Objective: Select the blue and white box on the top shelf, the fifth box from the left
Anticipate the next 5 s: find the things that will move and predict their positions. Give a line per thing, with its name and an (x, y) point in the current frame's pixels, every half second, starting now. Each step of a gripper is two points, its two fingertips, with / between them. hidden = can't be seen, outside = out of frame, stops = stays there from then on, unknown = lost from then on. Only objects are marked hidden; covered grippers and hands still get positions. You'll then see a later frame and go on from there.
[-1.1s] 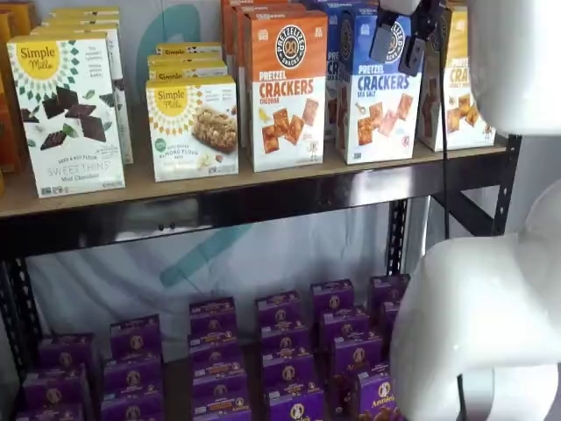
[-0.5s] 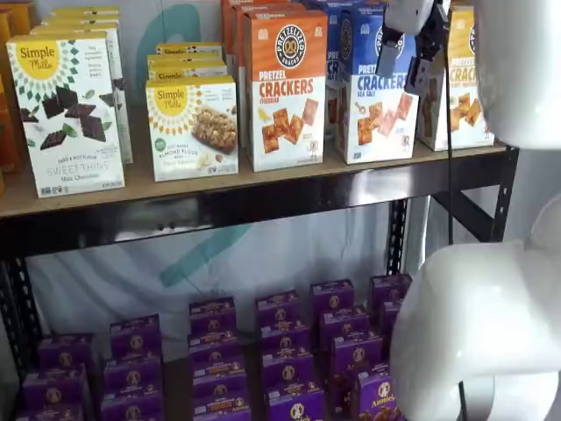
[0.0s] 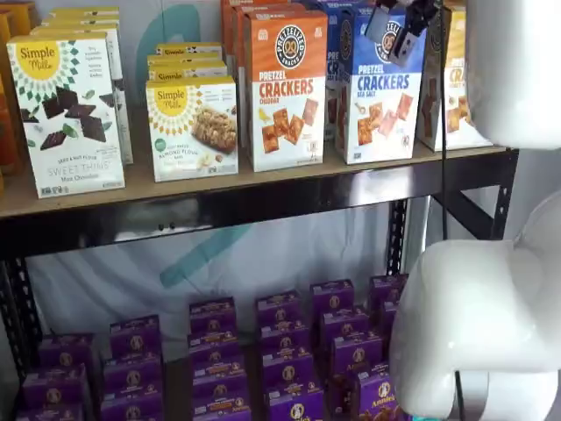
robot gripper: (372, 38)/(396, 63) (368, 11)/(386, 32) (370, 7)/(386, 30) (370, 6)/(385, 29) (371, 6)/(383, 29) (372, 8)/(383, 31) (377, 18)/(386, 43) (380, 24)/(388, 50) (381, 29)/(390, 54) (382, 35)/(390, 56) (383, 41)/(391, 58)

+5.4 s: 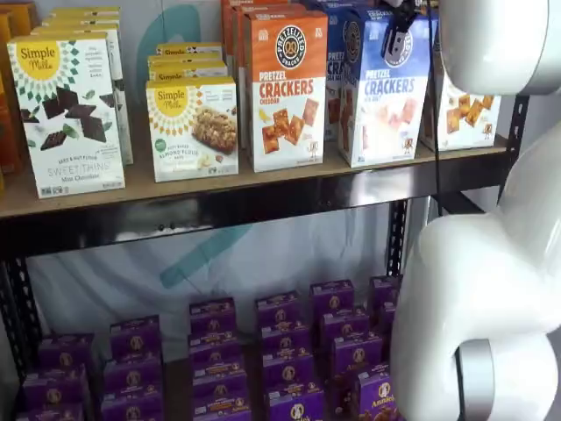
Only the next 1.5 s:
blue and white pretzel crackers box: (385, 87) (390, 85) (398, 89) (410, 107)
robot gripper: (384, 46)/(391, 60) (390, 42)/(397, 56) (401, 44)/(408, 58) (414, 60)/(422, 74)

